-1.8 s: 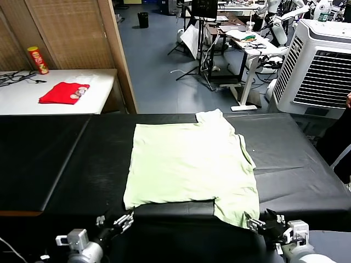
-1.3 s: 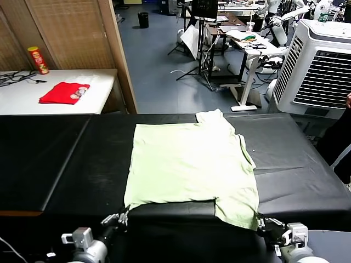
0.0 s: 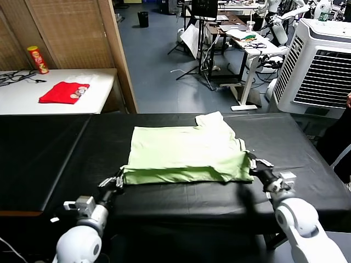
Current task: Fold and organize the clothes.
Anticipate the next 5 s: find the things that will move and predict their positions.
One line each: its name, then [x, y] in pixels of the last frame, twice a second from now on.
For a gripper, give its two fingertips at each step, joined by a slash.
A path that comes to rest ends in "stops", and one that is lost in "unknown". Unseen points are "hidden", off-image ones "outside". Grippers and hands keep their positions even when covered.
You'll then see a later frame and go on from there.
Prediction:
light green shirt: [188, 153] [187, 153] [188, 153] [188, 154] [189, 158] [184, 167] [181, 174] stops
robot's left gripper: [124, 170]/[126, 170] [124, 168]/[128, 168] [119, 177]/[139, 177] [124, 182]/[140, 183] [129, 186]/[131, 186] [118, 201]/[120, 201] [111, 208]/[118, 209] [101, 187]/[124, 189] [115, 151]/[133, 151] [121, 139]/[137, 137] [123, 143]/[139, 142]
robot's right gripper: [240, 149]/[239, 149] [247, 153]/[233, 156] [257, 168]/[238, 172] [247, 174]/[242, 176] [250, 182]/[249, 182] [246, 197]/[244, 198] [253, 202]/[236, 206] [260, 150]/[238, 153] [241, 123]/[223, 124] [228, 124]/[212, 125] [225, 129]/[212, 129]

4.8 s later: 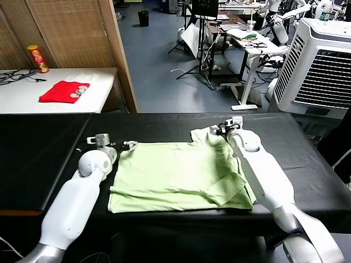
light green shirt: [181, 174] [181, 174] [181, 172] [181, 176] [182, 182] [183, 187] [181, 188] [180, 188] [179, 188] [177, 187] [177, 186]
robot's left gripper: [122, 142]/[138, 140] [129, 144]/[134, 144] [128, 141]/[129, 141] [120, 147]/[122, 147] [114, 166]/[116, 167] [113, 182]/[115, 182] [111, 189]/[117, 190] [108, 175]/[128, 176] [112, 175]/[129, 175] [115, 172]/[117, 172] [109, 169]/[118, 169]
robot's right gripper: [227, 127]/[211, 128] [219, 131]/[217, 131] [223, 120]/[222, 120] [236, 138]/[234, 138] [236, 160]/[235, 161] [237, 170]/[235, 170] [243, 165]/[230, 169] [238, 151]/[219, 154] [229, 156]/[220, 158] [229, 156]/[228, 156] [237, 157]/[224, 158]

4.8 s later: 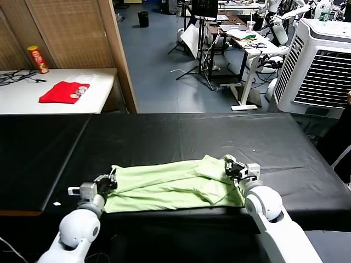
light green shirt: [177, 186] [178, 186] [178, 186] [168, 184] [156, 183] [144, 181] [148, 181] [153, 182] [157, 182] stops
robot's left gripper: [115, 170]/[117, 170] [98, 173]/[118, 172] [106, 191]/[121, 189] [113, 189]/[115, 189] [64, 173]/[67, 173] [113, 174]/[115, 174] [159, 172]/[161, 172] [171, 175]/[176, 175] [144, 170]/[164, 171] [116, 175]/[136, 174] [117, 180]/[132, 175]
robot's right gripper: [229, 158]/[225, 158] [240, 157]/[221, 160] [238, 158]/[218, 161] [239, 158]/[219, 161] [240, 161]/[220, 164] [246, 166]/[225, 168] [248, 170]/[228, 172] [239, 167]/[219, 170] [204, 161]/[187, 168] [200, 162]/[182, 171] [203, 154]/[184, 161]

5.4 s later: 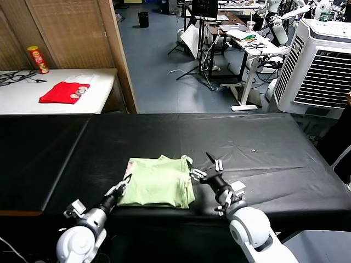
light green shirt: [157, 182] [137, 178] [86, 167] [88, 163] [120, 171] [131, 176] [131, 176] [135, 173] [144, 169] [153, 165] [158, 163]
robot's left gripper: [125, 181]/[134, 176] [120, 175]/[121, 175] [57, 155]/[59, 155] [81, 152]/[83, 152] [145, 167]/[147, 167] [138, 164]/[159, 170] [119, 168]/[142, 172] [108, 175]/[132, 178] [103, 181]/[127, 183] [100, 191]/[124, 193] [96, 218]/[121, 219]
robot's right gripper: [205, 153]/[186, 161] [209, 156]/[190, 163] [211, 160]/[191, 166] [213, 164]/[193, 169] [216, 167]/[196, 171] [188, 167]/[171, 170] [170, 166]/[156, 165] [166, 157]/[165, 157] [195, 133]/[188, 141] [225, 156]/[206, 167] [249, 201]/[225, 203]

